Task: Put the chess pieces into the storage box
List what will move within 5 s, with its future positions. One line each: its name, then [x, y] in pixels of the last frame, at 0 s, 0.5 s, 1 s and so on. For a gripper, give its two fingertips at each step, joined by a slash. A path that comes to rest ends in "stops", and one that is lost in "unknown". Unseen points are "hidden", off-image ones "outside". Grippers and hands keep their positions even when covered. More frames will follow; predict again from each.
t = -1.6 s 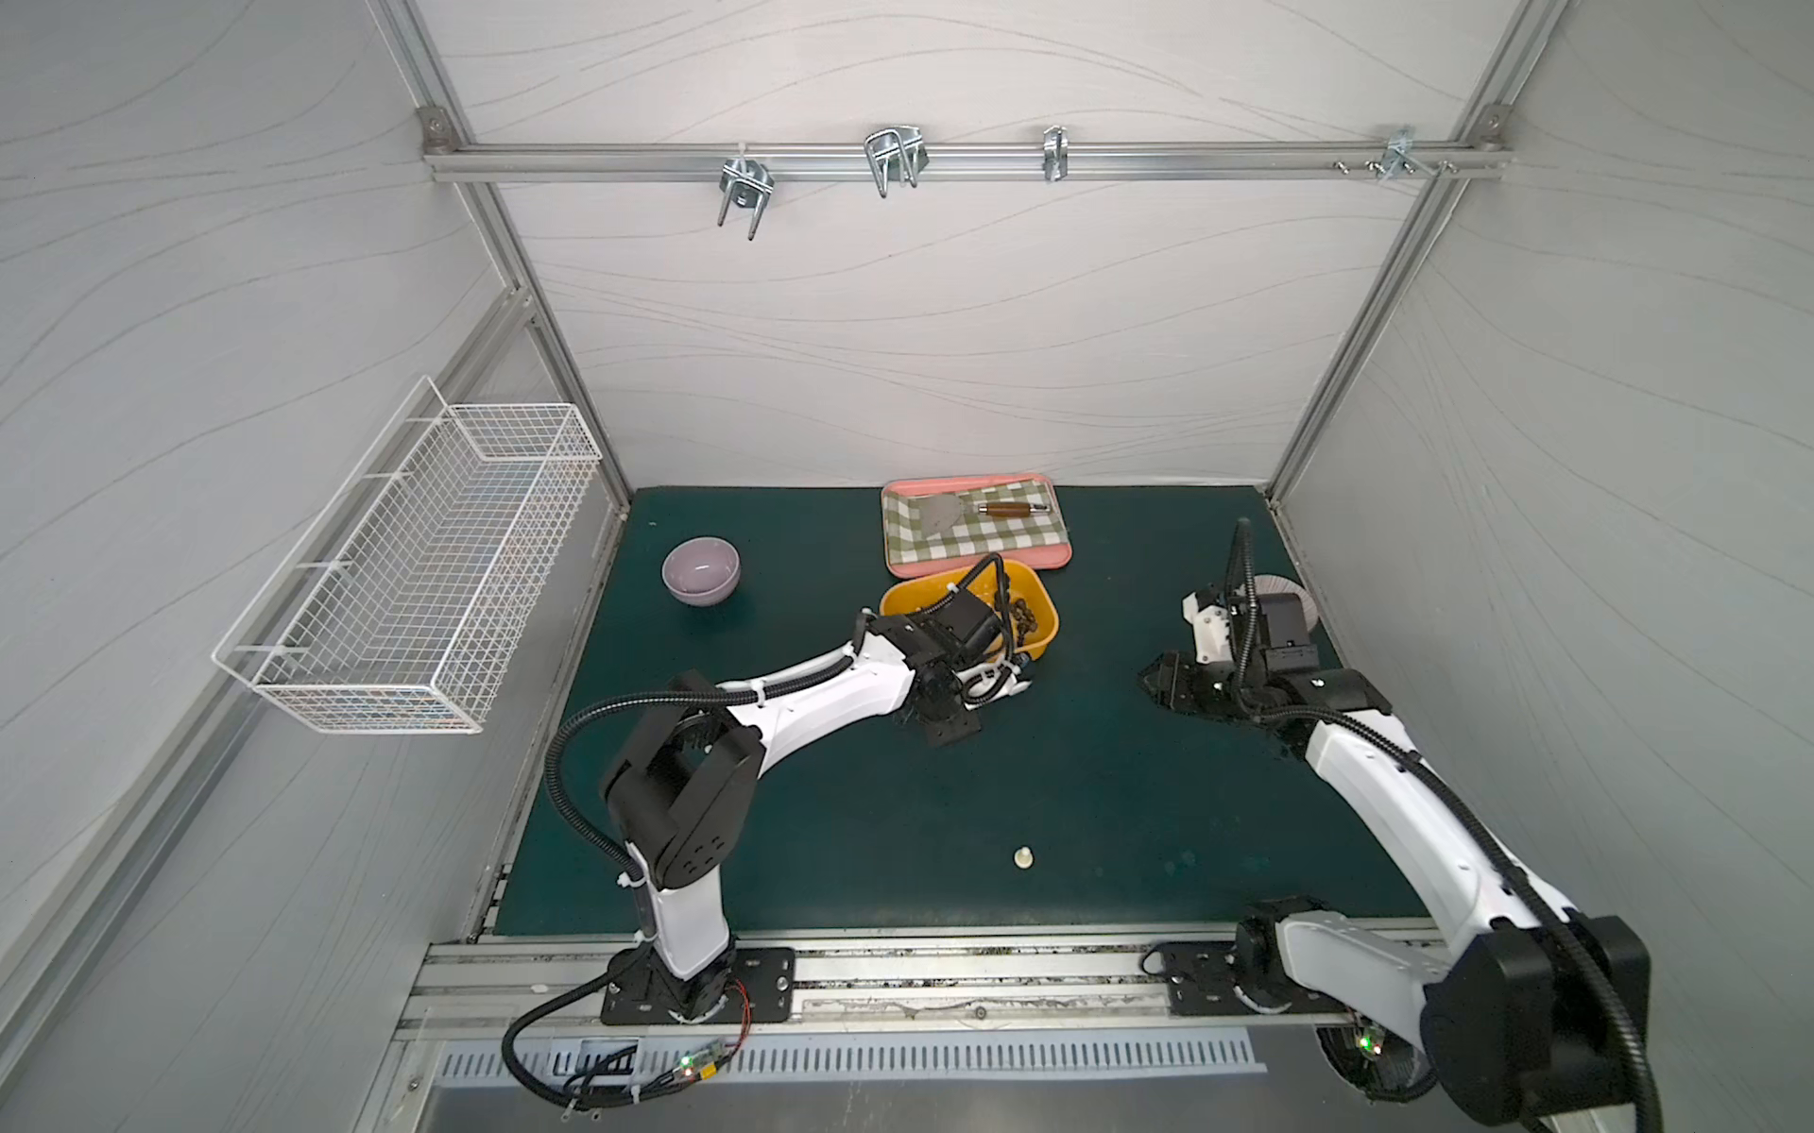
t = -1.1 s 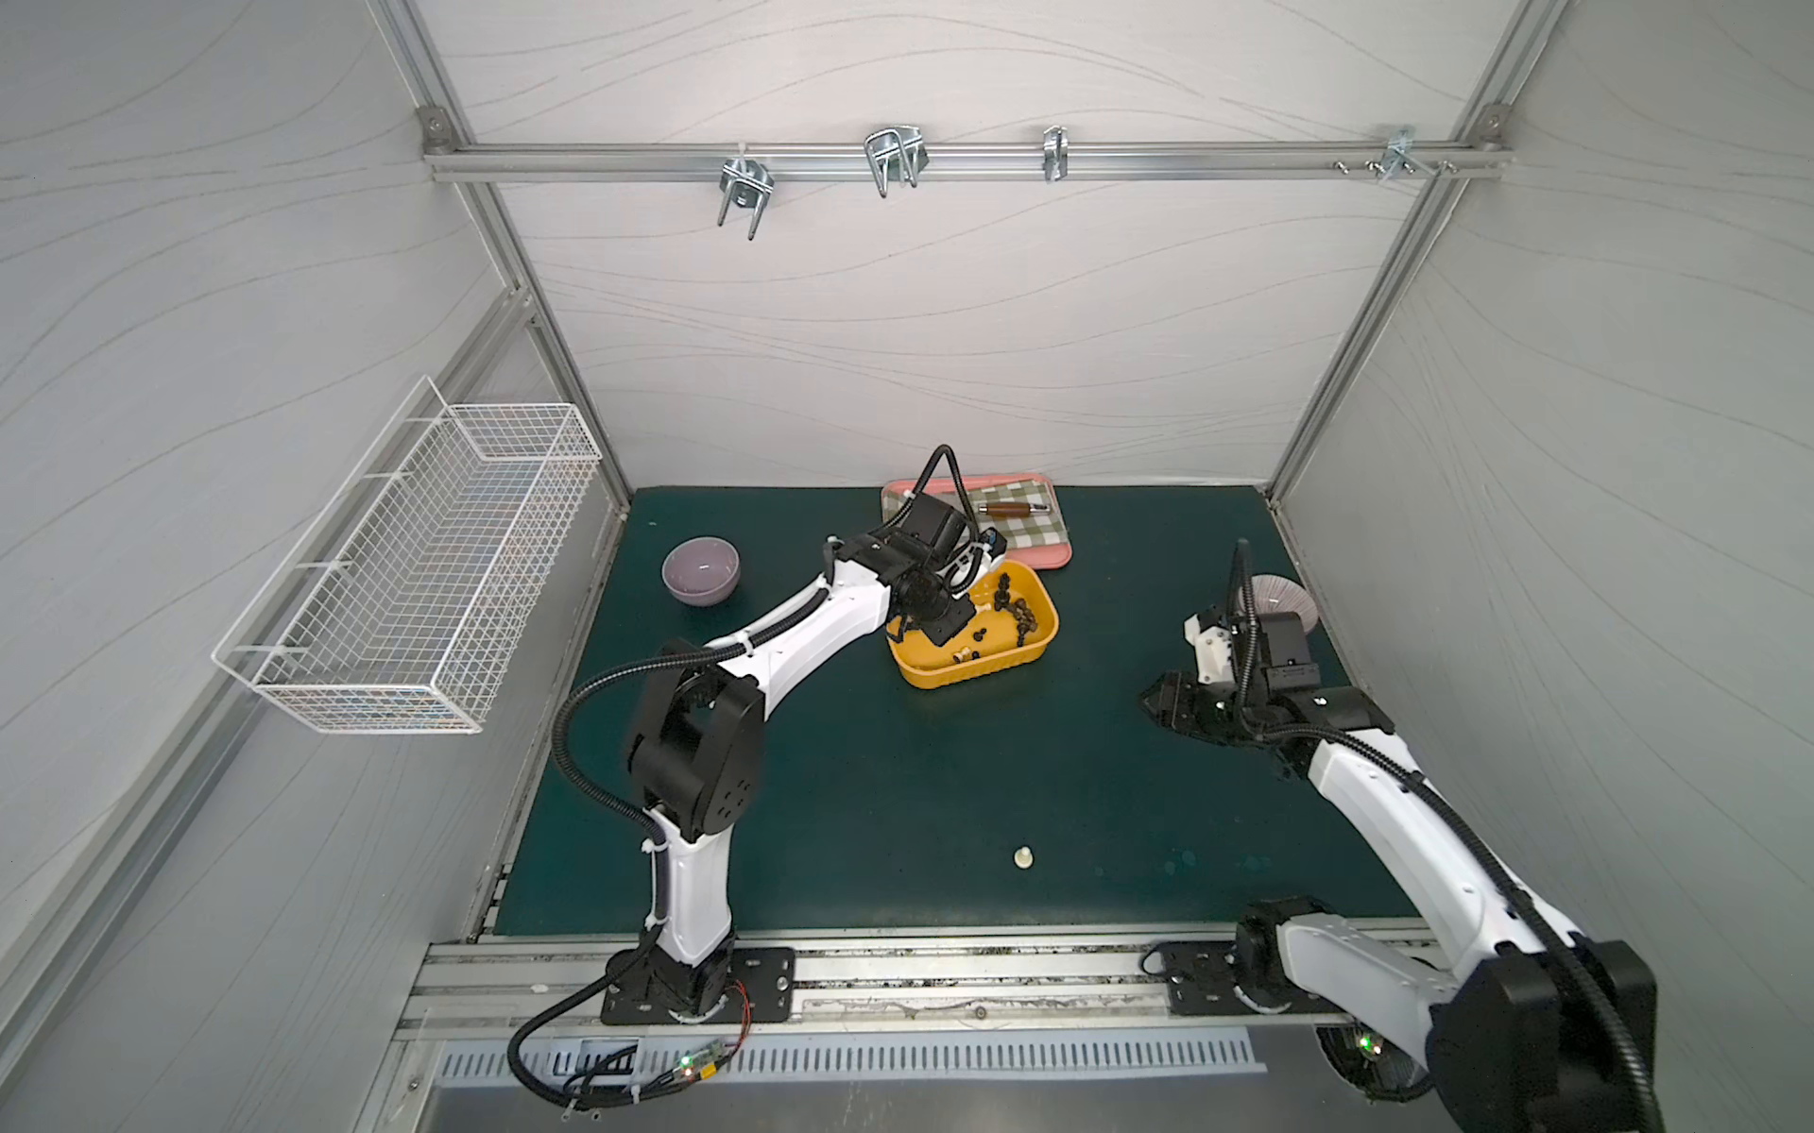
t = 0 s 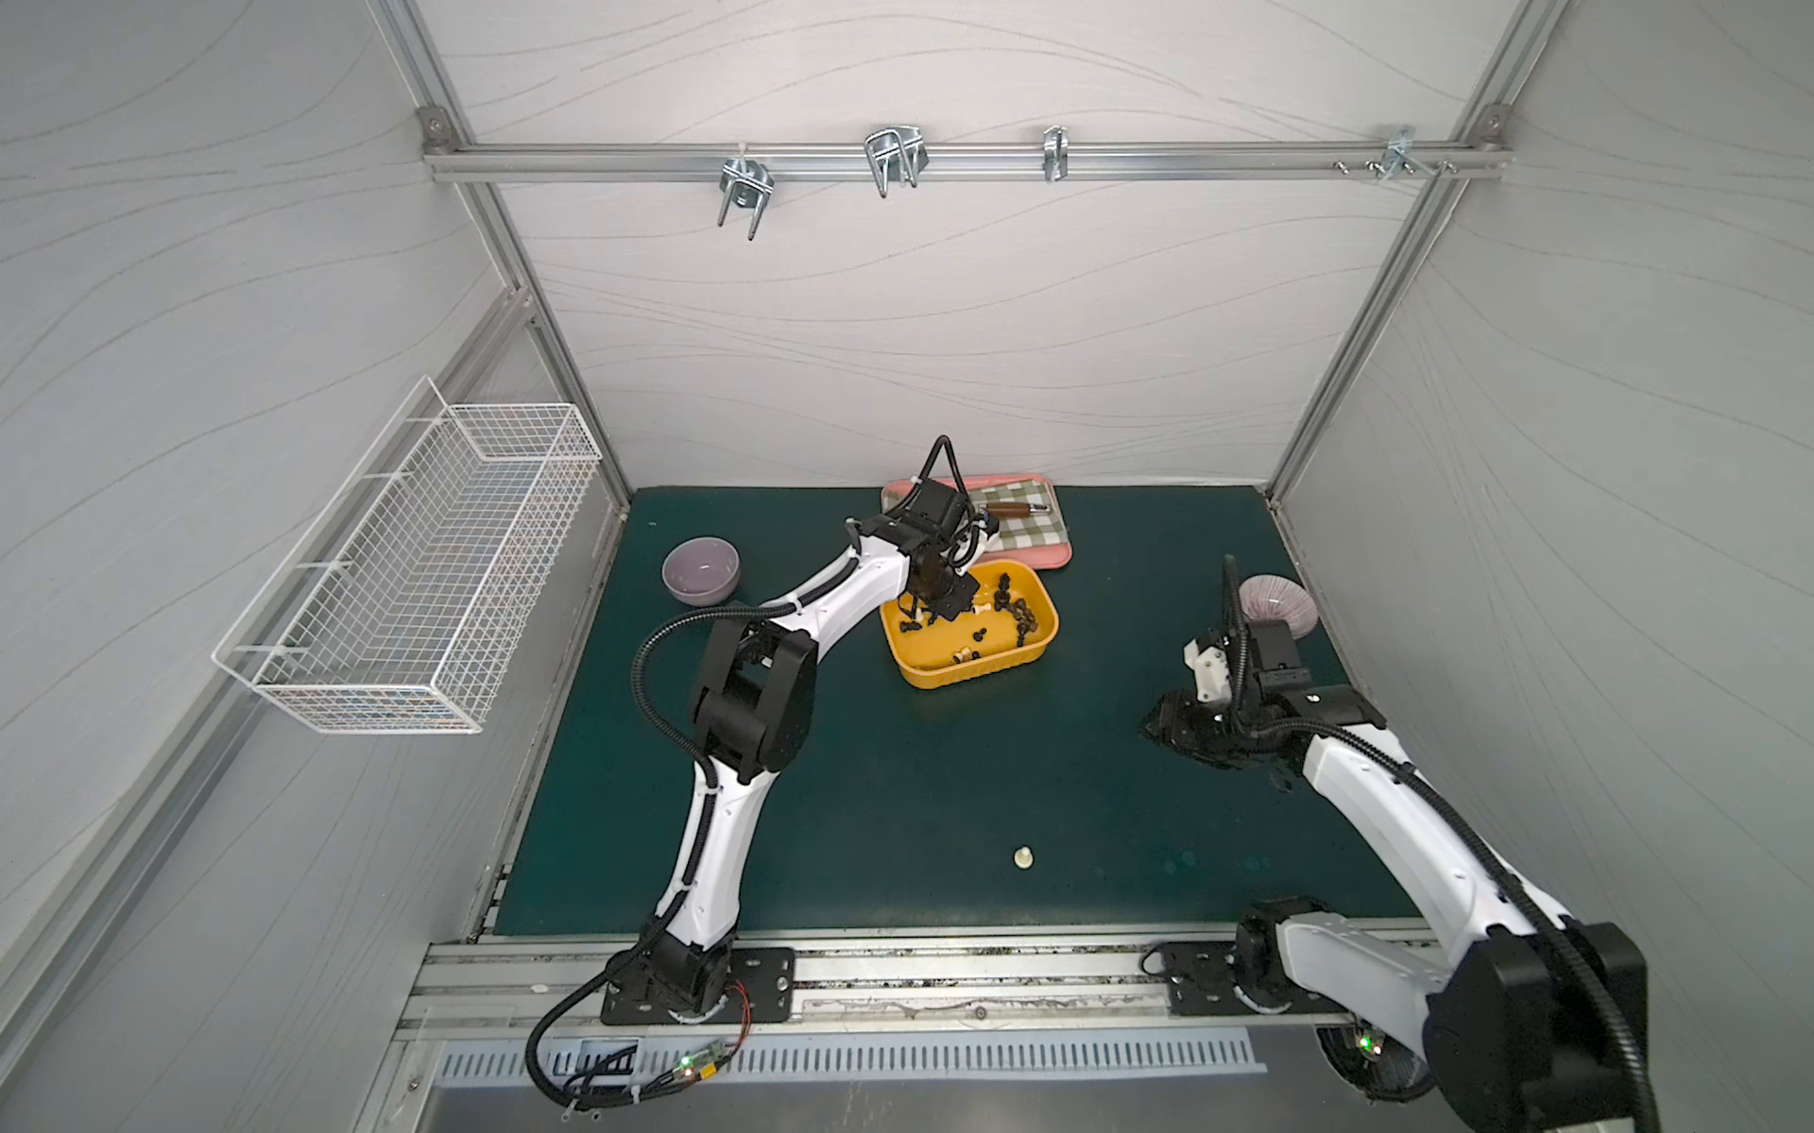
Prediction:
white chess piece: [1023, 855] [1023, 855] [1023, 855] [1023, 855] [1023, 855] [1023, 855] [1023, 855] [1023, 855] [1022, 857] [1019, 830] [1013, 695]
left gripper: [947, 617]/[961, 609] [943, 621]/[960, 611] [940, 625]/[958, 614] [931, 634]/[949, 621] [913, 655]/[930, 641] [902, 671]/[919, 657] stops
right gripper: [1142, 731]/[1151, 711] [1143, 733]/[1151, 713] [1145, 736]/[1151, 716] [1118, 748]/[1125, 729] [1078, 792]/[1078, 772] [1049, 832]/[1040, 813] [1026, 858]/[1012, 841] [1029, 863]/[1012, 851] [1027, 864]/[1013, 854] [1025, 837]/[1015, 827] [1022, 703]/[1016, 690]

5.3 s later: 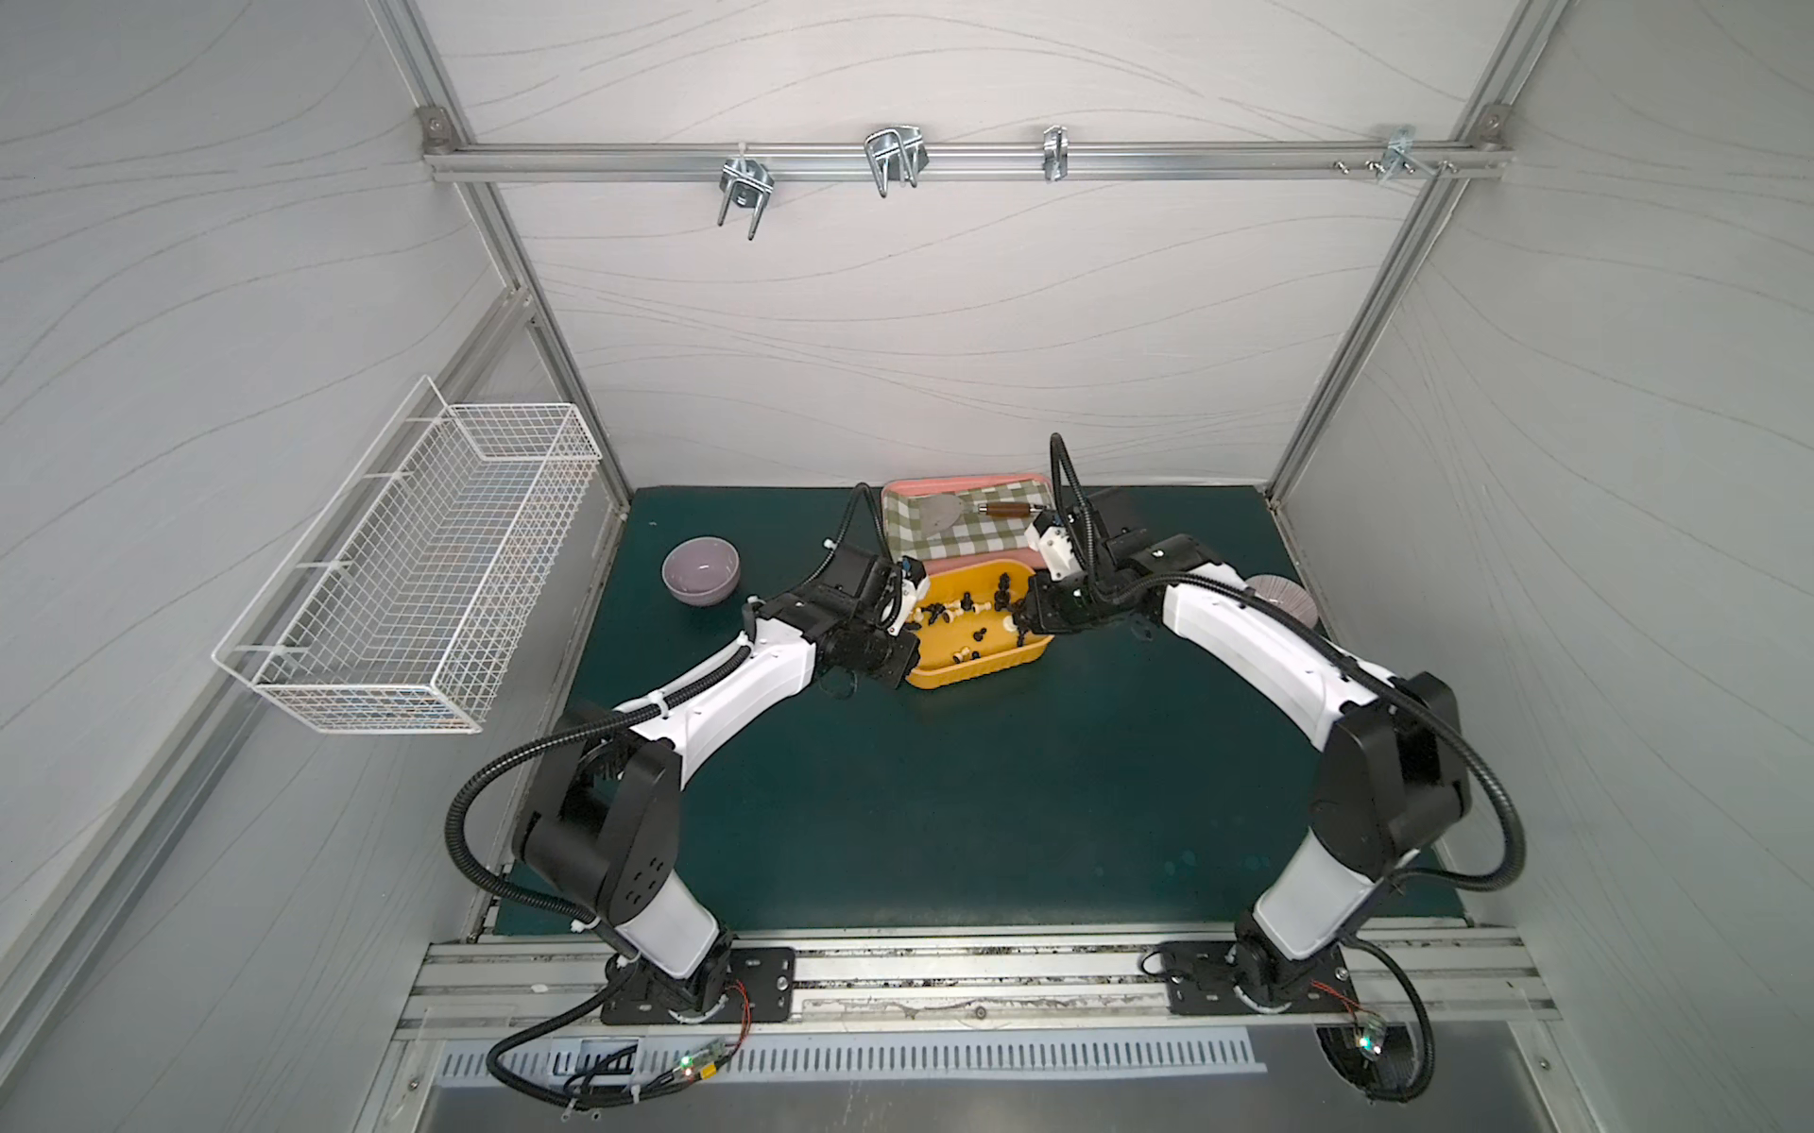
left gripper: [893, 685]/[913, 671] [884, 702]/[904, 685] [881, 705]/[901, 688] [886, 703]/[905, 686] [887, 704]/[907, 687] [877, 703]/[898, 688] [860, 698]/[882, 688] [825, 701]/[848, 694] [777, 707]/[802, 703] [749, 706]/[774, 703] [750, 693]/[774, 692]
right gripper: [1017, 629]/[1012, 617] [1003, 603]/[998, 592] [995, 612]/[989, 600] [1005, 602]/[997, 588] [1058, 601]/[1053, 585] [1113, 619]/[1110, 601] [1148, 644]/[1147, 625] [1160, 661]/[1160, 641] [1156, 673]/[1156, 651] stops

